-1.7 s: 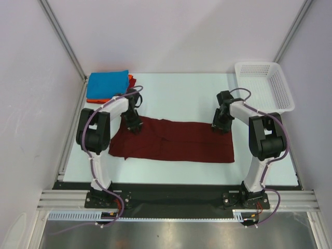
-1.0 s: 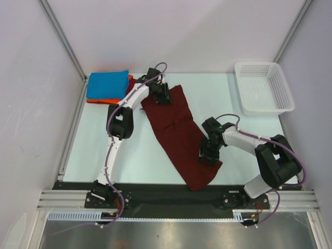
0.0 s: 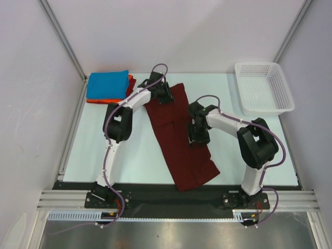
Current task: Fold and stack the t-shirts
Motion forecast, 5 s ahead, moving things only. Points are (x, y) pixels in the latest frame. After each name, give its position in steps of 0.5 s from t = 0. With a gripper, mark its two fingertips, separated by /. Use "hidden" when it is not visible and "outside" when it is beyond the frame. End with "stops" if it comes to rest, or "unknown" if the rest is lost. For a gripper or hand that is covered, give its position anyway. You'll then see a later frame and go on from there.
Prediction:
dark red t-shirt: (178, 136) (175, 133) (171, 131) (171, 131) (171, 131) (171, 131) (171, 131) (171, 129) (169, 117) (169, 113) (169, 112)
robot's left gripper: (170, 102)/(174, 100) (172, 96)/(175, 93) (160, 92)/(165, 88) (147, 136)/(154, 135) (148, 176)/(154, 173) (153, 177)/(157, 175) (158, 176)/(160, 175) (156, 173)/(156, 173) (157, 141)/(157, 141) (156, 131)/(156, 131) (154, 128)/(154, 128)
robot's right gripper: (192, 147)/(201, 146) (183, 156)/(192, 155) (178, 145)/(191, 144) (194, 163)/(204, 165) (201, 167)/(206, 170) (200, 166)/(204, 168) (197, 167)/(201, 169) (198, 166)/(198, 166) (189, 132)/(189, 132) (188, 123)/(188, 123) (188, 120)/(188, 120)

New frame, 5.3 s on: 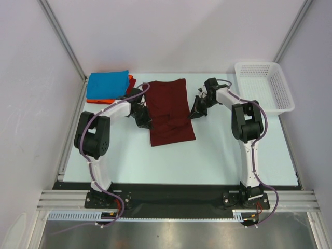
robot's left gripper: (152, 128)/(152, 128) (149, 128)/(153, 126) (149, 125)/(152, 124) (156, 130)/(157, 130) (153, 119)/(155, 119) (146, 113)/(151, 112) (146, 144)/(154, 140) (149, 151)/(155, 145) (151, 147)/(156, 143) (153, 144)/(154, 143) (151, 147)/(151, 147)
robot's right gripper: (188, 119)/(188, 119) (186, 117)/(189, 119) (191, 121)/(195, 121) (184, 126)/(186, 126) (178, 112)/(181, 112) (184, 111)/(193, 111) (191, 134)/(201, 136) (193, 133)/(201, 137) (191, 134)/(197, 138) (190, 135)/(194, 138) (191, 142)/(191, 142)

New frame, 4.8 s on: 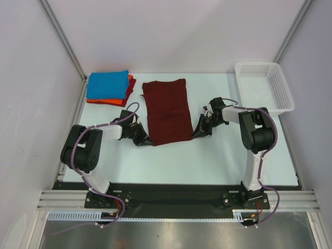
dark red t-shirt: (168, 112) (169, 131) (168, 124) (169, 121) (169, 121) (169, 121) stops
robot's left gripper: (153, 143)/(153, 143) (145, 159)/(145, 159) (146, 135)/(146, 135) (149, 110)/(149, 110) (151, 111)/(151, 111) (143, 105)/(150, 102) (153, 107)/(154, 106) (155, 112)/(157, 111) (154, 105)/(155, 104) (149, 103)/(152, 102) (154, 126)/(154, 126)
robot's right gripper: (192, 138)/(192, 138) (194, 158)/(194, 158) (192, 128)/(192, 128) (187, 112)/(187, 112) (187, 110)/(187, 110) (184, 99)/(189, 103) (184, 108)/(187, 109) (181, 108)/(184, 109) (182, 102)/(185, 104) (184, 102)/(189, 105) (182, 117)/(185, 118)

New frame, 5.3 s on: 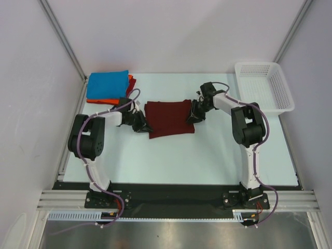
dark red t-shirt: (169, 118) (169, 118) (169, 118) (169, 118) (169, 118) (169, 117) (169, 116) (169, 115) (168, 115) (163, 112) (152, 97)
robot's left gripper: (152, 131)/(152, 130) (131, 117)/(134, 115) (125, 132)/(128, 129) (123, 129)/(125, 125) (119, 131)/(122, 125) (132, 137)/(136, 127) (146, 130)/(148, 117) (151, 124)/(153, 112) (155, 121)/(157, 111) (155, 111)/(155, 111) (146, 88)/(146, 88)
robot's right gripper: (186, 122)/(189, 123) (169, 115)/(180, 114) (168, 149)/(174, 133) (154, 143)/(156, 128) (153, 134)/(153, 133) (153, 131)/(153, 130) (153, 123)/(153, 122) (154, 125)/(155, 124) (155, 123)/(155, 122) (156, 125)/(164, 114) (183, 127)/(197, 120)

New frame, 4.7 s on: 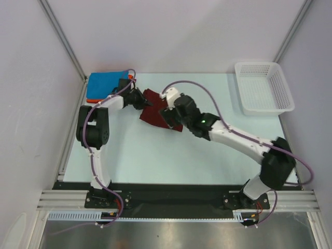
dark red t-shirt: (160, 110) (145, 88) (132, 78) (126, 66) (118, 66) (116, 66) (115, 67) (113, 70) (111, 74) stops
robot's left gripper: (152, 106)/(152, 105) (141, 75)/(141, 75) (128, 71)/(128, 71) (120, 60)/(120, 60) (113, 57)/(113, 57) (111, 59)/(111, 59) (110, 58)/(110, 58) (109, 59)/(109, 59) (106, 64)/(106, 64) (108, 58)/(108, 58) (106, 62)/(106, 62)
robot's right gripper: (167, 118)/(179, 108) (187, 136)/(200, 129) (185, 139)/(198, 133) (181, 137)/(194, 130) (177, 135)/(191, 128) (175, 133)/(188, 127) (173, 132)/(186, 125) (172, 133)/(185, 126) (168, 133)/(182, 126) (166, 132)/(179, 125) (166, 132)/(179, 125)

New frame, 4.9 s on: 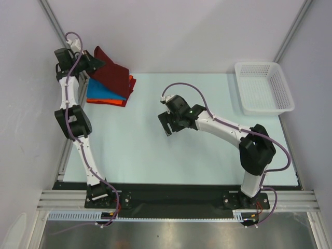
dark red t-shirt: (110, 74) (116, 70) (105, 80) (105, 82) stops
robot's left gripper: (105, 63)/(105, 63) (111, 59)/(111, 59) (95, 76)/(95, 76) (99, 80)/(99, 80) (85, 80)/(91, 77) (90, 64)/(101, 61) (115, 71)/(124, 69) (118, 73)/(126, 72) (118, 75)/(126, 75) (118, 75)/(122, 74) (122, 75)/(122, 75)
robot's right gripper: (167, 132)/(179, 125) (167, 130)/(179, 123) (168, 132)/(180, 125) (170, 133)/(182, 127) (171, 132)/(183, 126) (171, 132)/(184, 126) (177, 137)/(191, 132) stops

